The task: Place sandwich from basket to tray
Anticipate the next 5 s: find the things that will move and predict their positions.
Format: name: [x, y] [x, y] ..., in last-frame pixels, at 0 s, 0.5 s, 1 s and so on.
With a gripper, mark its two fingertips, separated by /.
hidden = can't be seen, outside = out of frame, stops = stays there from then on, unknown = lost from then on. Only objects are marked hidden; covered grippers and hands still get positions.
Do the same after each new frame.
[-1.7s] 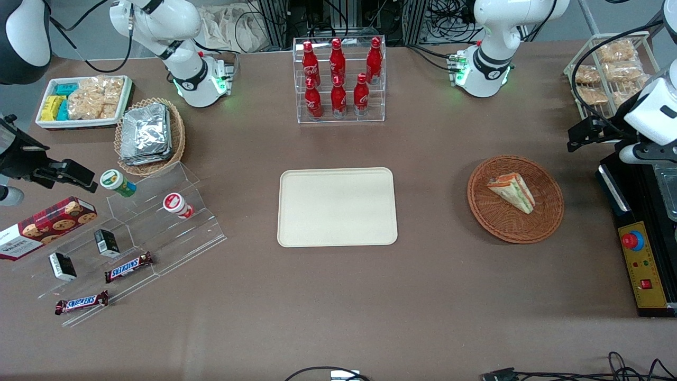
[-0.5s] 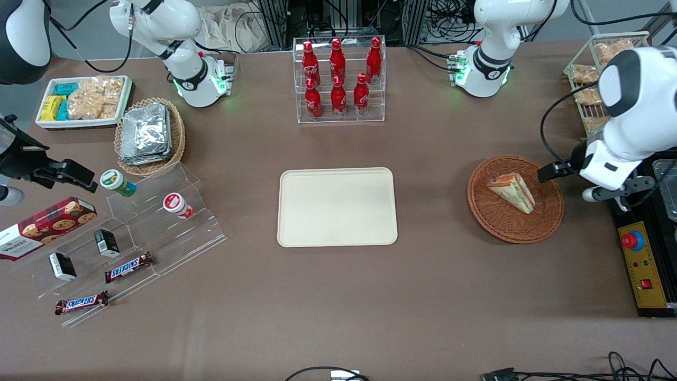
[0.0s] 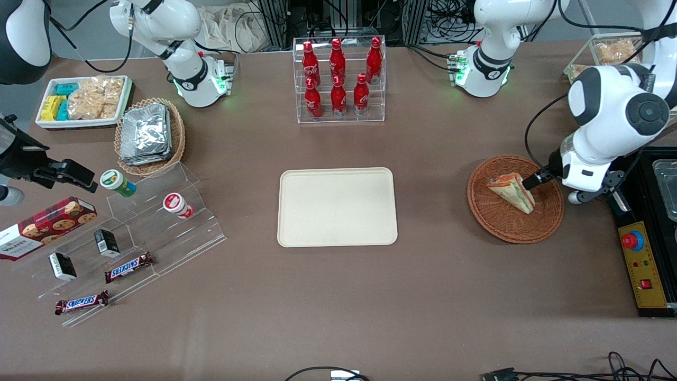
wrapped triangular sandwich: [513, 192] [513, 192] [513, 192] [513, 192] [515, 192] [534, 196] [529, 198] [501, 200] [451, 200] [413, 201] [390, 202]
gripper: [527, 186]/[553, 171] [515, 192]/[536, 174] [506, 197]/[526, 178] [500, 195]/[519, 178] [505, 191]/[513, 184] [529, 190]/[535, 186] [524, 190]/[531, 188] [500, 185]/[508, 184] [442, 182]/[450, 182] [410, 180]/[416, 182] [381, 185]/[388, 186]

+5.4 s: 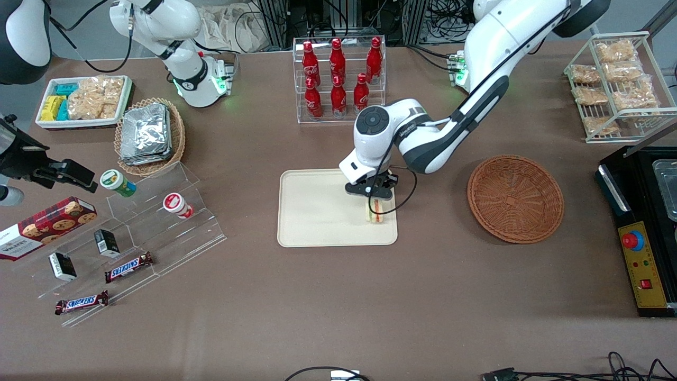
gripper: [372, 189]/[378, 190] [368, 190]/[374, 191] [367, 188]/[371, 189] [359, 185]/[374, 187] [354, 189]/[381, 191] [359, 206]/[388, 203] [394, 230]/[426, 220] [456, 229]/[490, 217] [503, 210]/[542, 201] [539, 192]/[581, 186] [573, 166]/[620, 167]

